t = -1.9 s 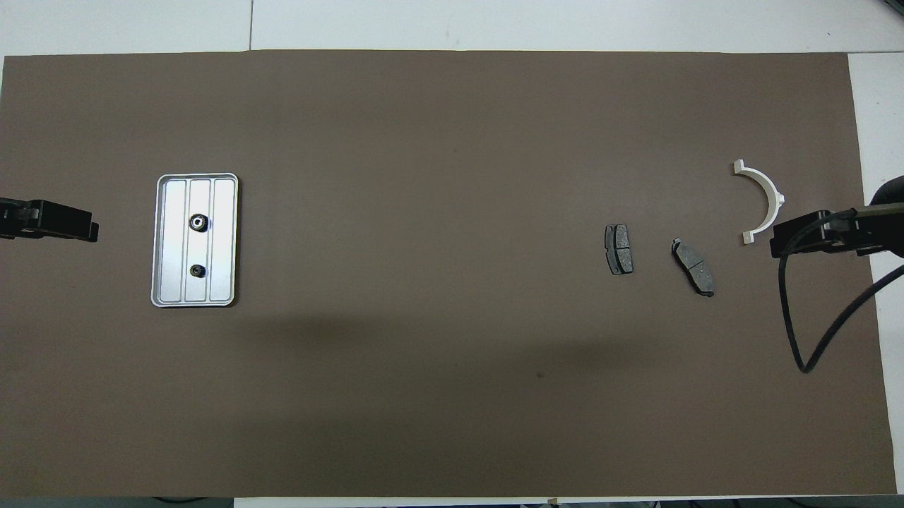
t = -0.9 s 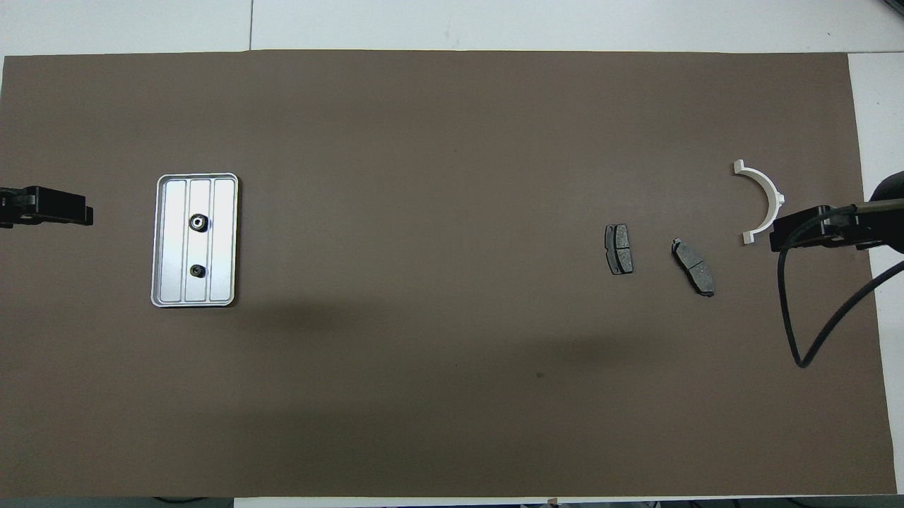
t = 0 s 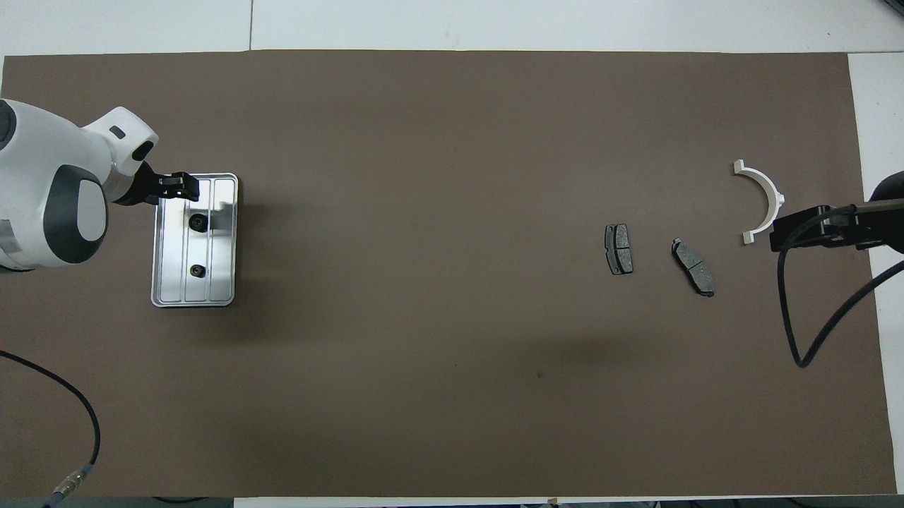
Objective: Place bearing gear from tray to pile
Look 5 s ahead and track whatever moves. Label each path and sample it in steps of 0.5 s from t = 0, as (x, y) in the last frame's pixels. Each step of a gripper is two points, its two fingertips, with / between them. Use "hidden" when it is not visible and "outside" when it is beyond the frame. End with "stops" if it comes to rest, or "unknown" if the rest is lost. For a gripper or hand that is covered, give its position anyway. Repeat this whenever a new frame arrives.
larger black bearing gear: (198, 222) (198, 222) (198, 222) (202, 218) (234, 199) (381, 199) hidden hidden (421, 236) stops
robot's left gripper: (192, 194)/(155, 198) (203, 210)/(168, 215) (208, 213)/(177, 219) (205, 216)/(187, 219) (234, 191)/(216, 197) (393, 191)/(375, 199) (428, 220)/(412, 228) (426, 226)/(409, 234) (423, 221)/(380, 240) (257, 243)/(202, 251) (195, 253)/(150, 257)
robot's right gripper: (858, 240)/(777, 242) (858, 240)/(777, 242) (858, 240)/(777, 242) (858, 233)/(778, 235) (859, 227)/(778, 229) (861, 225)/(781, 231) (857, 229)/(777, 235) (849, 233)/(771, 239) (817, 245)/(739, 242) (683, 251)/(615, 238) (548, 248)/(491, 233)

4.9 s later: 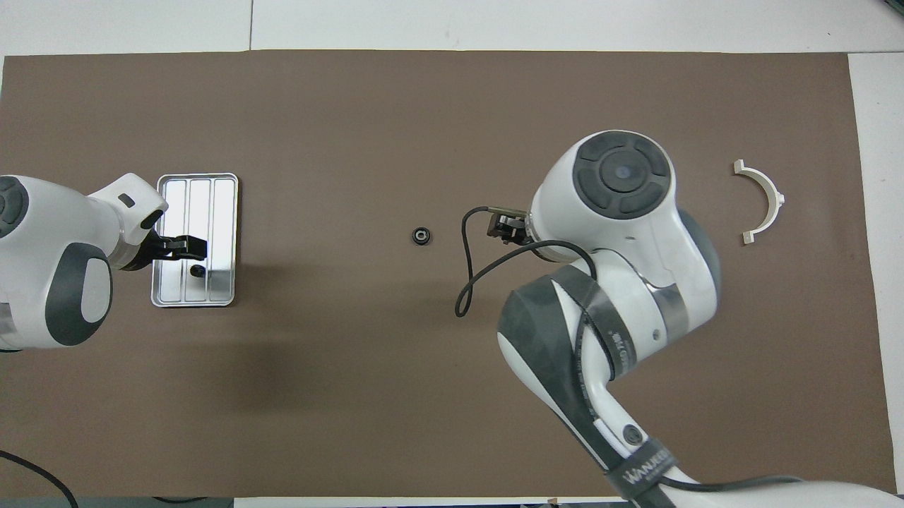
smaller black bearing gear: (198, 271) (198, 271) (198, 271) (198, 271) (196, 266) (184, 242) (175, 231) (177, 230) (181, 229) (197, 220) hidden
robot's left gripper: (197, 252)/(148, 255) (195, 255)/(158, 259) (203, 262)/(173, 268) (206, 265)/(176, 271) (203, 267)/(191, 269) (184, 238)/(171, 241) (177, 227)/(164, 231) (178, 226)/(164, 230) (182, 224)/(168, 228) (198, 216)/(184, 220) (330, 198)/(318, 203)
robot's right gripper: (570, 253)/(511, 237) (501, 248)/(448, 233) (456, 241)/(409, 225) (446, 236)/(401, 220) (443, 248)/(398, 232) (440, 250)/(404, 237) (430, 246)/(410, 239) (428, 245)/(413, 240) (428, 245)/(413, 240) (465, 228)/(449, 223) (614, 162)/(594, 163)

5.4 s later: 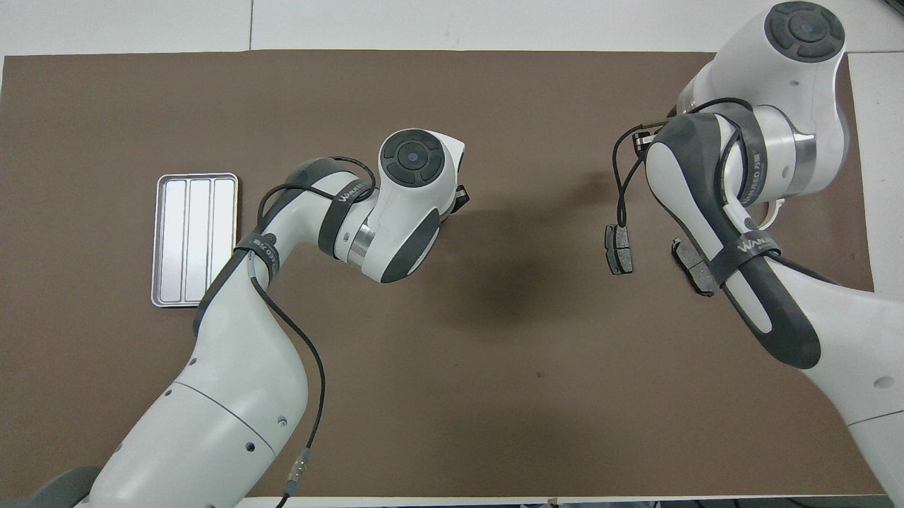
robot's left gripper: (435, 214)/(424, 219) (434, 208)/(413, 218) (294, 147)/(243, 179) (134, 205)/(67, 228) (119, 220)/(48, 242) (131, 235)/(61, 253) stops
robot's right gripper: (666, 156)/(649, 159) (667, 159)/(651, 162) (661, 159)/(646, 162) (668, 160)/(637, 166) (619, 172)/(564, 170) (501, 227)/(451, 212) (462, 221)/(416, 205) (455, 221)/(411, 207) (453, 220)/(415, 207) (441, 214)/(424, 208) (439, 212)/(428, 209)

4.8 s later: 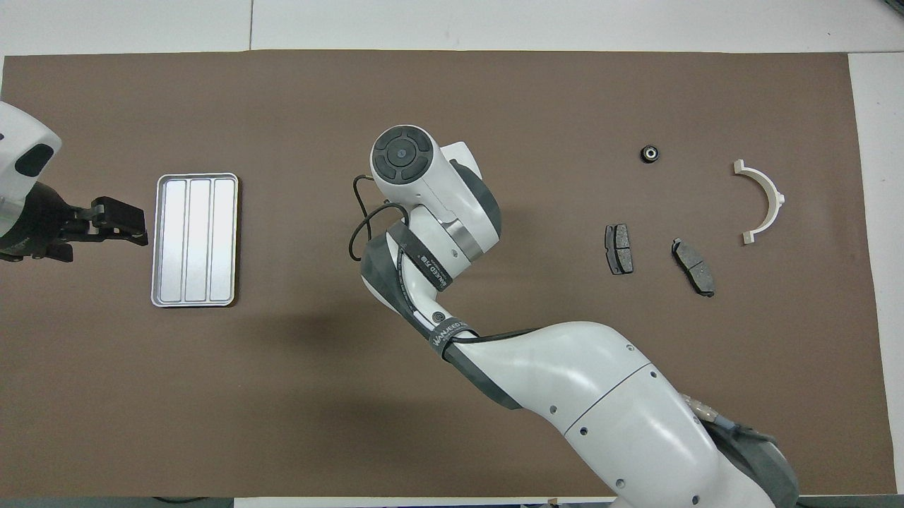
robot's right gripper: (438, 213)/(427, 209) (486, 197)/(474, 195) (599, 146)/(585, 148) (612, 158)/(600, 159) (617, 158)/(606, 160) (612, 163)/(601, 164) (632, 158)/(586, 162) (642, 151)/(593, 155) (687, 133)/(632, 140) (776, 157)/(710, 164) (843, 243)/(765, 251)

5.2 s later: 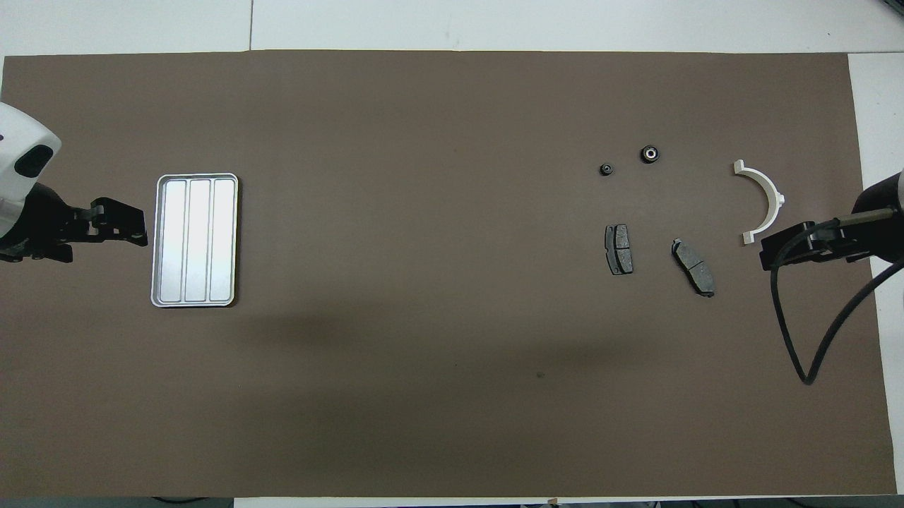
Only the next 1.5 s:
robot's right gripper: (847, 252)/(768, 260) (849, 234)/(769, 242) (854, 219)/(773, 227) (851, 220)/(771, 228)

